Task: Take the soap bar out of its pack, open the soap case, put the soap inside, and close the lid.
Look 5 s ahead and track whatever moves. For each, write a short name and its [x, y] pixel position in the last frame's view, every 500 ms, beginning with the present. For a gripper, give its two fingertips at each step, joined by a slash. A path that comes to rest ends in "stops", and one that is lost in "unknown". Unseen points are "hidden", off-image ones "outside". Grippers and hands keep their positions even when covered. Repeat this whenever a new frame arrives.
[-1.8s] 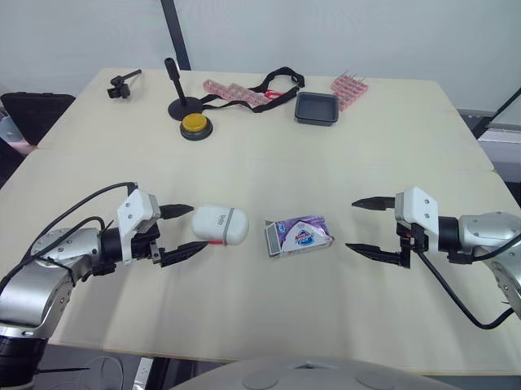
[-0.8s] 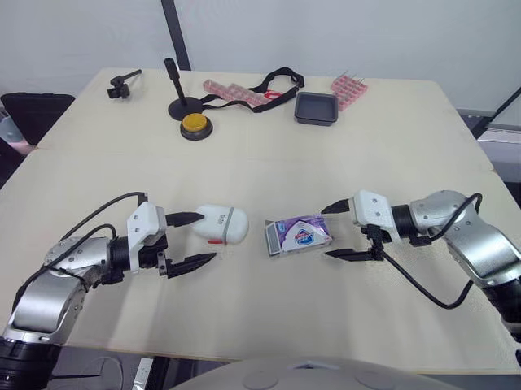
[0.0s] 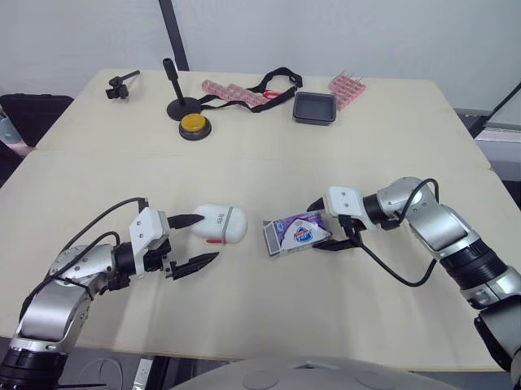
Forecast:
purple and white cardboard soap pack: [296, 233] [297, 236] [321, 235] [345, 234] [369, 232] [397, 229] [406, 209] [406, 185] [410, 193] stops
lavender soap bar: hidden hidden hidden [325, 228] [333, 228] [338, 228] stops
left gripper: [204, 217]/[220, 253] [209, 219]/[224, 255] [213, 217]/[227, 254] [217, 215]/[230, 252] [218, 215]/[231, 253] [217, 214]/[229, 250] [217, 213]/[228, 249] [216, 213]/[229, 248] [215, 208]/[226, 243] [211, 205]/[215, 240] [207, 202]/[204, 238]
right gripper: [307, 210]/[312, 247] [313, 218]/[317, 244] [340, 222]/[341, 245] [366, 226]/[365, 246] [391, 226]/[391, 245] [422, 226]/[420, 245] [428, 210]/[423, 228] [423, 191]/[412, 207] [422, 199]/[407, 217] [374, 205]/[360, 232] [325, 211]/[314, 248]

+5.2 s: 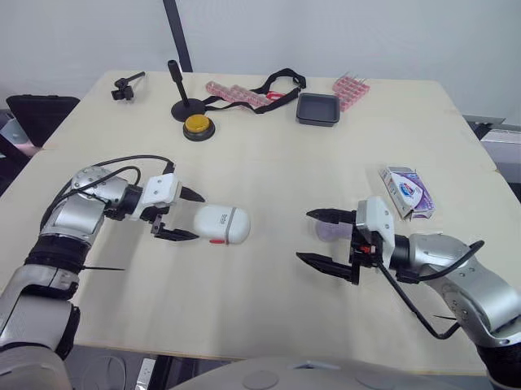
purple and white cardboard soap pack: [408, 193] [410, 193] [412, 194] [413, 194] [413, 194] [414, 195] [414, 195] [414, 195] [414, 195] [415, 195] [419, 198]
white soap case body with red tab: [214, 223] [218, 221] [219, 222] [219, 222] [218, 221] [219, 227] [224, 236] [235, 241] [243, 235] [244, 233] [236, 231]
white soap case lid: [240, 226] [242, 226] [244, 227] [245, 227] [244, 225] [246, 230] [254, 239] [267, 241] [273, 235] [286, 233] [339, 227]
left gripper: [205, 201]/[199, 236] [216, 201]/[208, 234] [220, 205]/[210, 239] [226, 204]/[214, 239] [227, 203]/[217, 237] [227, 208]/[217, 245] [233, 216]/[225, 256] [244, 219]/[240, 261] [249, 215]/[246, 256] [249, 213]/[247, 254] [241, 212]/[239, 250]
right gripper: [306, 214]/[296, 253] [303, 214]/[291, 253] [306, 214]/[292, 253] [306, 215]/[292, 253] [306, 214]/[291, 252] [298, 216]/[294, 239] [280, 224]/[287, 233] [262, 236]/[269, 244] [262, 235]/[268, 240] [276, 233]/[280, 238] [328, 229]/[331, 233]

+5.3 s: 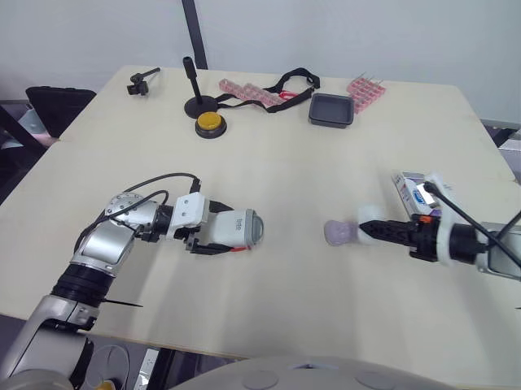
purple and white cardboard soap pack: [421, 199] [419, 198] [421, 199] [420, 198] [415, 196] [414, 195] [415, 196] [410, 194] stops
lavender soap bar: [349, 232] [348, 232] [348, 232] [348, 232] [345, 230] [344, 230] [346, 230] [343, 230] stops
white soap case body with red tab: [231, 229] [238, 225] [243, 224] [243, 224] [235, 225] [244, 224] [265, 222] [265, 227] [259, 226] [253, 226] [242, 225]
white soap case lid: [371, 224] [421, 242] [405, 251] hidden hidden hidden hidden hidden hidden hidden hidden
gray slotted soap tray: [240, 229] [247, 225] [251, 224] [250, 224] [244, 225] [252, 224] [271, 223] [273, 229] [277, 230] [281, 231] [284, 232]
left gripper: [236, 211]/[234, 248] [243, 206]/[239, 244] [247, 206]/[244, 243] [246, 205]/[243, 242] [239, 207]/[236, 244] [247, 206]/[244, 243] [267, 205]/[263, 239] [267, 209]/[261, 243] [261, 209]/[255, 242] [255, 208]/[249, 242] [244, 208]/[239, 241]
right gripper: [359, 226]/[361, 231] [407, 243]/[406, 248] [409, 242]/[410, 246] [351, 215]/[342, 250] [323, 212]/[315, 252] [313, 212]/[305, 252] [310, 211]/[301, 251] [309, 214]/[299, 252] [305, 214]/[295, 251] stops

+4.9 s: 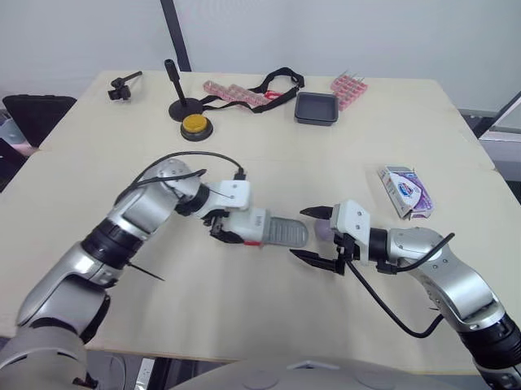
white soap case body with red tab: [247, 226] [220, 224] [212, 225] [217, 229] [221, 231] stops
left gripper: [250, 208]/[244, 241] [221, 206]/[216, 241] [214, 207]/[209, 243] [219, 210]/[216, 247] [222, 210]/[220, 247] [221, 204]/[219, 241] [220, 198]/[219, 235] [230, 199]/[229, 239] [252, 211]/[251, 257] [254, 217]/[254, 262] [246, 215]/[248, 258]
right gripper: [300, 212]/[289, 250] [310, 214]/[302, 253] [317, 214]/[309, 253] [321, 213]/[313, 252] [323, 212]/[315, 251] [322, 211]/[314, 250] [321, 211]/[313, 250] [328, 209]/[319, 247] [342, 206]/[337, 242] [342, 210]/[343, 244] [337, 214]/[337, 240]

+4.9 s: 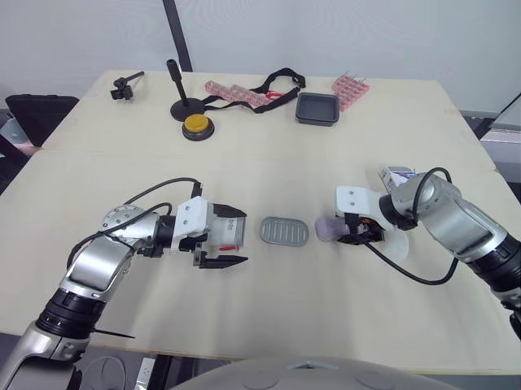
lavender soap bar: [340, 229] [340, 225] [309, 210] [291, 221] [286, 228] stops
left gripper: [247, 215]/[248, 258] [246, 216]/[247, 258] [235, 207]/[238, 248] [231, 205]/[235, 246] [230, 203]/[234, 244] [229, 202]/[232, 242] [228, 202]/[230, 241] [221, 192]/[225, 229] [213, 201]/[213, 238] [224, 212]/[220, 250] [225, 212]/[220, 248]
right gripper: [337, 214]/[337, 241] [338, 216]/[337, 236] [306, 199]/[304, 222] [290, 210]/[288, 233] [284, 215]/[282, 242] [297, 208]/[292, 241] [321, 198]/[311, 235] [317, 205]/[309, 245] [298, 207]/[291, 249] stops

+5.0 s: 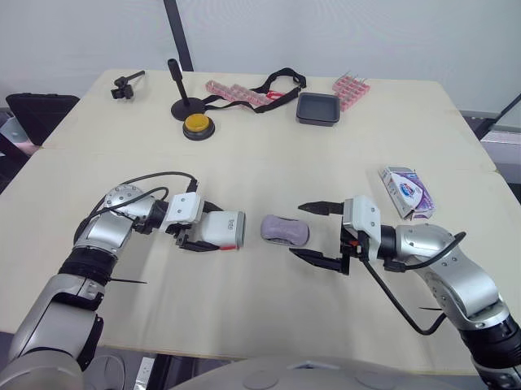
lavender soap bar: [285, 230] [285, 230] [285, 230] [285, 230] [284, 227] [289, 228] [291, 224] [292, 219] [287, 218] [281, 217] [276, 216]
white soap case body with red tab: [223, 230] [222, 233] [224, 235] [225, 235] [226, 234] [234, 229] [252, 224] [271, 219] stops
gray slotted soap tray: [285, 232] [285, 232] [285, 232] [285, 232] [284, 229] [289, 231] [291, 226] [292, 222] [287, 220] [281, 219] [276, 218]
left gripper: [225, 212]/[220, 248] [223, 215]/[220, 253] [225, 216]/[223, 254] [225, 216]/[224, 254] [227, 215]/[226, 253] [235, 211]/[234, 248] [253, 207]/[251, 243] [271, 202]/[269, 238] stops
right gripper: [298, 207]/[289, 249] [303, 211]/[295, 247] [300, 216]/[295, 251] [295, 216]/[290, 250] [293, 218]/[289, 242] [298, 218]/[295, 244] [297, 213]/[294, 238] [296, 208]/[294, 232] [299, 208]/[297, 229] [301, 209]/[298, 225] [302, 210]/[298, 221]

